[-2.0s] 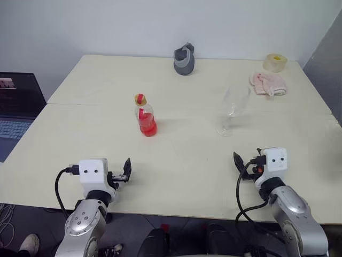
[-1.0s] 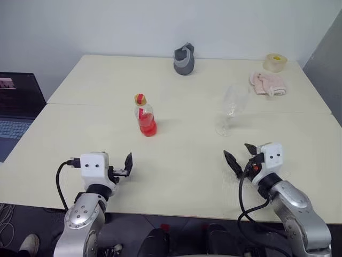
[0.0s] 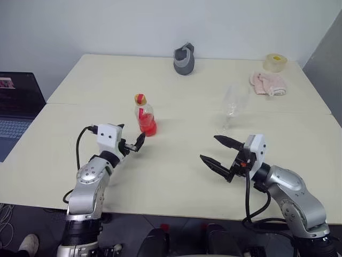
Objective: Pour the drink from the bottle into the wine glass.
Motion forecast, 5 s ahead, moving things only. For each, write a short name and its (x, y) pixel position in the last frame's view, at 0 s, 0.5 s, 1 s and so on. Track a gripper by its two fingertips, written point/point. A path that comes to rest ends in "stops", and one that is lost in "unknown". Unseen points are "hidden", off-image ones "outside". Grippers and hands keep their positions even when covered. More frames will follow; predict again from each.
plastic bottle with red drink: (145, 117) (145, 117) (145, 117) (146, 116) (147, 117) (161, 117) (175, 116) (178, 117) stops
yellow bottle cap with red tape: (140, 99) (140, 99) (140, 99) (139, 97) (142, 100) (157, 98) (173, 97) (177, 98) (176, 98) (176, 99) (178, 95)
left gripper: (124, 124)/(145, 132) (130, 117)/(150, 125) (137, 113)/(157, 119) (138, 107)/(160, 111) (141, 108)/(158, 111) (155, 109)/(172, 114) (169, 111)/(187, 116) (173, 111)/(191, 116) (173, 110)/(192, 116) (173, 110)/(192, 115) (175, 108)/(193, 113)
right gripper: (200, 155)/(214, 136) (199, 154)/(213, 135) (198, 155)/(212, 135) (199, 153)/(213, 133) (198, 149)/(213, 130) (181, 125)/(198, 109) (164, 102)/(182, 88) (163, 94)/(176, 84) (167, 89)/(173, 85) (163, 89)/(173, 81) (162, 92)/(172, 83)

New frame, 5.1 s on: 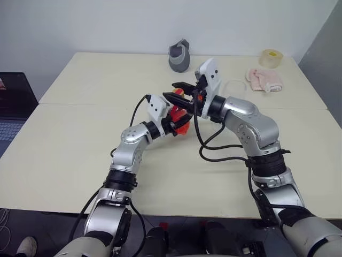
plastic bottle with red drink: (180, 114) (176, 119) (170, 125) (164, 133) (159, 125) (167, 119) (166, 124) (163, 131) (159, 132) (152, 127) (162, 118)
yellow bottle cap with red tape: (178, 94) (173, 97) (166, 101) (159, 110) (154, 104) (163, 98) (163, 102) (159, 108) (155, 110) (147, 106) (158, 97)
left gripper: (175, 108)/(193, 113) (175, 111)/(192, 119) (175, 116)/(189, 127) (169, 123)/(182, 135) (159, 117)/(175, 125) (164, 112)/(181, 120) (166, 117)/(181, 126) (167, 123)/(180, 133) (163, 124)/(176, 135) (153, 120)/(168, 129) (160, 110)/(177, 118)
right gripper: (162, 93)/(172, 84) (159, 97)/(162, 88) (152, 104)/(151, 93) (158, 125)/(159, 99) (154, 109)/(164, 84) (146, 98)/(159, 81) (144, 103)/(152, 89) (142, 112)/(143, 99) (147, 115)/(147, 99) (161, 111)/(166, 87) (151, 100)/(165, 79)

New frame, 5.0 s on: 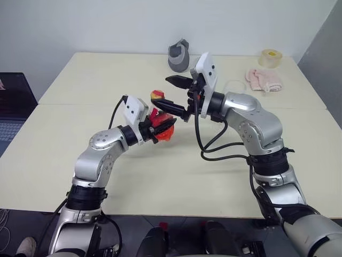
plastic bottle with red drink: (162, 118) (167, 119) (166, 118) (165, 118) (163, 116) (165, 116) (166, 116) (168, 117) stops
yellow bottle cap with red tape: (158, 97) (163, 98) (162, 97) (162, 97) (160, 94) (161, 94) (163, 94) (165, 95) (166, 94) stops
left gripper: (160, 110)/(177, 118) (164, 111)/(181, 119) (164, 111)/(180, 119) (162, 111)/(178, 119) (160, 109)/(177, 117) (162, 110)/(179, 118) (164, 110)/(180, 118) (165, 110)/(182, 118) (167, 109)/(183, 117) stops
right gripper: (151, 100)/(165, 79) (144, 96)/(161, 77) (144, 95)/(160, 76) (166, 103)/(180, 82) (165, 110)/(176, 92) (145, 96)/(160, 78) (145, 94)/(160, 76) (150, 93)/(165, 75) (168, 99)/(181, 81) (163, 98)/(175, 80) (153, 94)/(163, 80)

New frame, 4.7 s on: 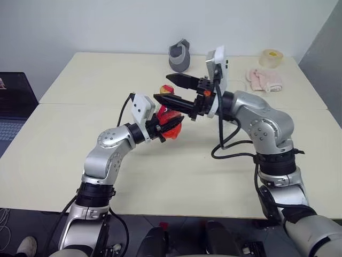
plastic bottle with red drink: (169, 115) (170, 116) (169, 115) (168, 116) (170, 119) (171, 116) (170, 116) (168, 119) (169, 122) (173, 124) (177, 124)
yellow bottle cap with red tape: (167, 92) (168, 92) (166, 90) (165, 89) (168, 92) (170, 89) (175, 81) (189, 83) (213, 112) (234, 143) (238, 149)
left gripper: (168, 108)/(184, 116) (169, 109)/(185, 117) (168, 109)/(185, 117) (168, 109)/(184, 117) (170, 112)/(186, 121) (170, 109)/(186, 118) (169, 110)/(185, 118) (167, 113)/(183, 122) (169, 116)/(185, 125) (174, 119)/(189, 128) (177, 119)/(192, 128)
right gripper: (153, 95)/(166, 77) (153, 94)/(160, 83) (151, 92)/(156, 83) (150, 90)/(155, 83) (154, 89)/(159, 85) (154, 90)/(159, 82) (159, 84)/(163, 73) (172, 86)/(177, 74) (200, 112)/(205, 105) (225, 138)/(232, 135) (225, 143)/(244, 140)

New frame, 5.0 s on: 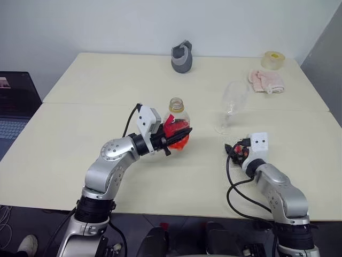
plastic bottle with red drink: (177, 124) (159, 120) (117, 112) (95, 105) (108, 108) (116, 112) stops
left gripper: (177, 119)/(192, 128) (157, 115)/(174, 122) (112, 107)/(131, 111) (88, 100)/(107, 102) (101, 103)/(118, 104) (106, 109)/(127, 111) (103, 123)/(126, 125) (124, 135)/(144, 142) (159, 141)/(177, 158) (156, 137)/(173, 154) (156, 136)/(172, 153)
right gripper: (225, 143)/(244, 140) (218, 147)/(234, 135) (191, 141)/(205, 124) (168, 136)/(182, 116) (164, 136)/(178, 116) (164, 135)/(178, 115) (165, 134)/(179, 113) (183, 131)/(200, 117) (212, 127)/(234, 124) (214, 120)/(237, 118) (224, 114)/(236, 113)

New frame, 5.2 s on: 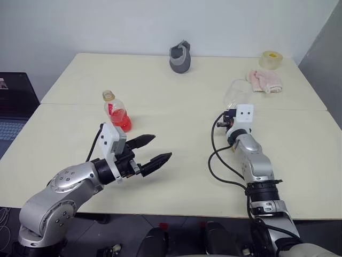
clear wine glass: (235, 105) (201, 107) (177, 115) (173, 117) (174, 117) stops
left gripper: (156, 136)/(172, 153) (139, 141)/(157, 155) (129, 149)/(149, 160) (126, 147)/(147, 158) (123, 145)/(143, 156) (96, 129)/(121, 135) (91, 118)/(115, 123) (95, 111)/(117, 116) (100, 107)/(122, 113) (105, 103)/(127, 110) (111, 105)/(131, 111)
right gripper: (229, 113)/(234, 112) (191, 118)/(197, 116) (169, 127)/(175, 125) (170, 131)/(179, 126) (177, 141)/(190, 129) (187, 158)/(195, 137) (187, 146)/(198, 123) (186, 131)/(198, 108) (183, 121)/(195, 98) (180, 114)/(192, 90) (180, 111)/(193, 88)

